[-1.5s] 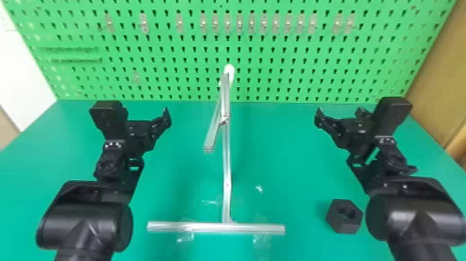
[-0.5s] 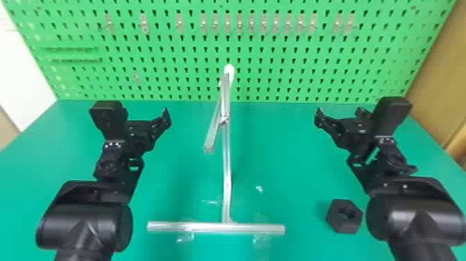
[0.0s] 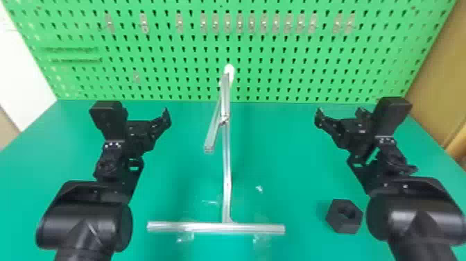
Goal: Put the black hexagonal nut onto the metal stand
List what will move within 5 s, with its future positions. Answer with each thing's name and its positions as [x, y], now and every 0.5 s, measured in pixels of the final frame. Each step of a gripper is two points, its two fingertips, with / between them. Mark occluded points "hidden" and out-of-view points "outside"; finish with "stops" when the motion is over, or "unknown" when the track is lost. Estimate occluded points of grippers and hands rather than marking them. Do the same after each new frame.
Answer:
robot's right gripper: [319, 109]/[355, 109] [322, 124]/[358, 123] [325, 147]/[360, 145] [333, 168]/[367, 165] [336, 182]/[369, 179] [343, 199]/[377, 196] [346, 207]/[380, 205] [347, 210]/[380, 208] [343, 208]/[376, 205] [344, 209]/[365, 207] [349, 210]/[357, 209]

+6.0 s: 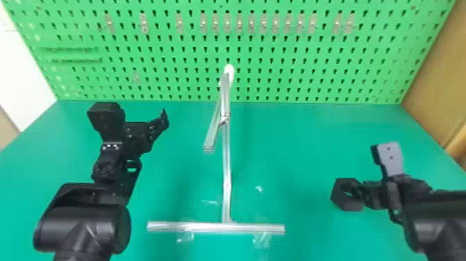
black hexagonal nut: [348, 195] [346, 153] [335, 119] [322, 87] [303, 65] [279, 50] [255, 45] [240, 51] [231, 55] [228, 61] [228, 65]
robot's right gripper: [353, 187]/[362, 186] [353, 147]/[363, 145] [346, 105]/[356, 102] [326, 80]/[335, 76] [303, 54]/[311, 50] [279, 41]/[287, 36] [255, 36]/[263, 31] [240, 41]/[247, 37] [229, 45]/[236, 40] [227, 51]/[235, 47] [229, 56]/[236, 52]

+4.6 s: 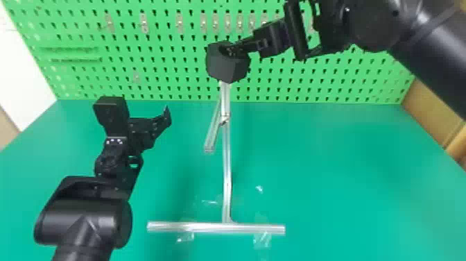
black hexagonal nut: [228, 62] [229, 66] [229, 67] [229, 70] [230, 73] [228, 81] [227, 92] [228, 100] [229, 108] stops
robot's left gripper: [129, 107]/[166, 108] [128, 107]/[166, 108] [128, 106]/[165, 107] [127, 106]/[164, 107] [127, 106]/[164, 107] [126, 106]/[164, 107] [126, 106]/[163, 107] [126, 106]/[163, 107] [119, 106]/[157, 107] stops
robot's right gripper: [227, 52]/[235, 48] [229, 57]/[236, 53] [229, 57]/[236, 54] [230, 60]/[236, 57] [230, 64]/[237, 61] [230, 65]/[237, 62] [227, 68]/[246, 60] [228, 67]/[250, 58] [244, 48]/[266, 47] [275, 56]/[297, 58] [306, 73]/[331, 77]

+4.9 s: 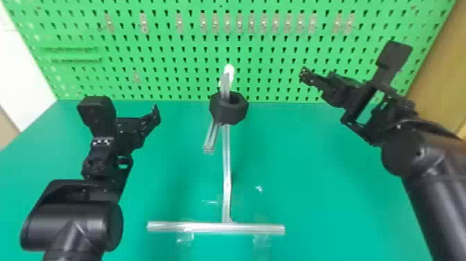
robot's right gripper: [302, 70]/[327, 74] [314, 83]/[345, 84] [321, 92]/[354, 95] [318, 104]/[352, 105] [321, 107]/[356, 108] [321, 110]/[355, 111] [321, 111]/[356, 113] stops

